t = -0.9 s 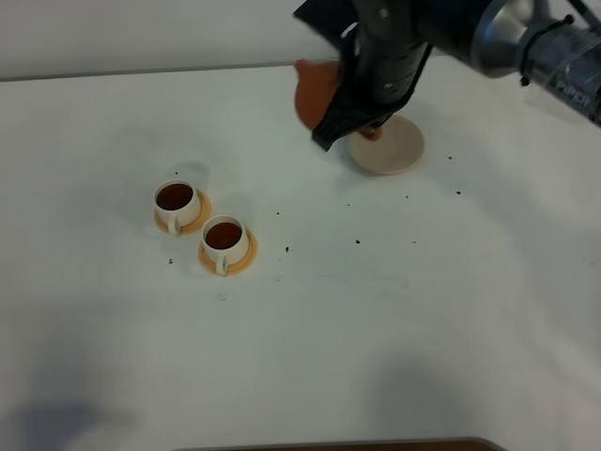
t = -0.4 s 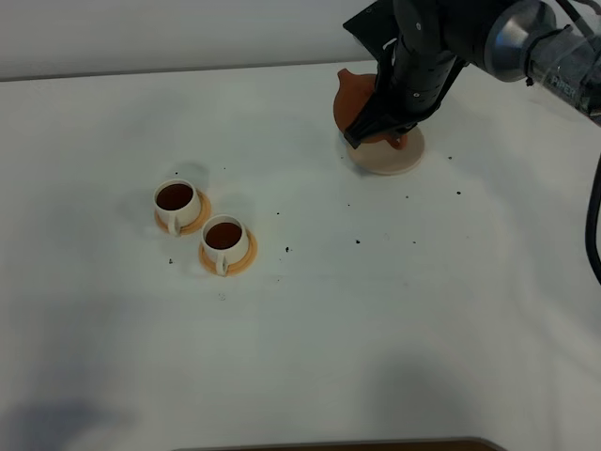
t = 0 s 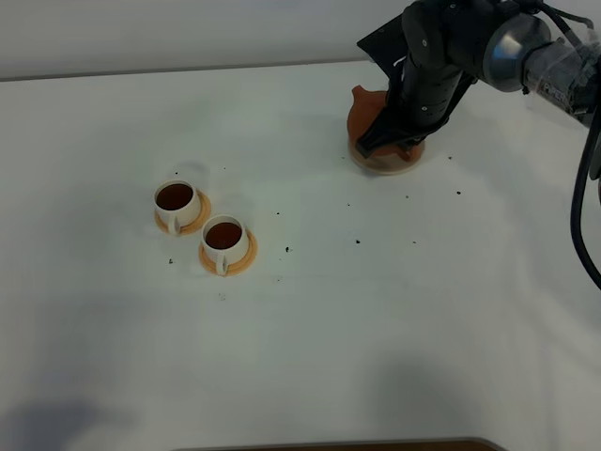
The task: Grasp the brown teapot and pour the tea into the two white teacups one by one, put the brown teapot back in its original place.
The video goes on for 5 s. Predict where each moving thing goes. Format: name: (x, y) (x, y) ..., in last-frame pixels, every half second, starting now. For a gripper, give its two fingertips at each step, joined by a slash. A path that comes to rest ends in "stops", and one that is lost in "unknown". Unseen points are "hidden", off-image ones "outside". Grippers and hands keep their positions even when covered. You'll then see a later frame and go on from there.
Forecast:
black robot gripper: (405, 152)/(415, 147) (406, 151)/(416, 146) (407, 161)/(417, 155) (411, 170)/(440, 154) (425, 180)/(465, 159) (441, 185)/(481, 167) outside outside outside outside outside

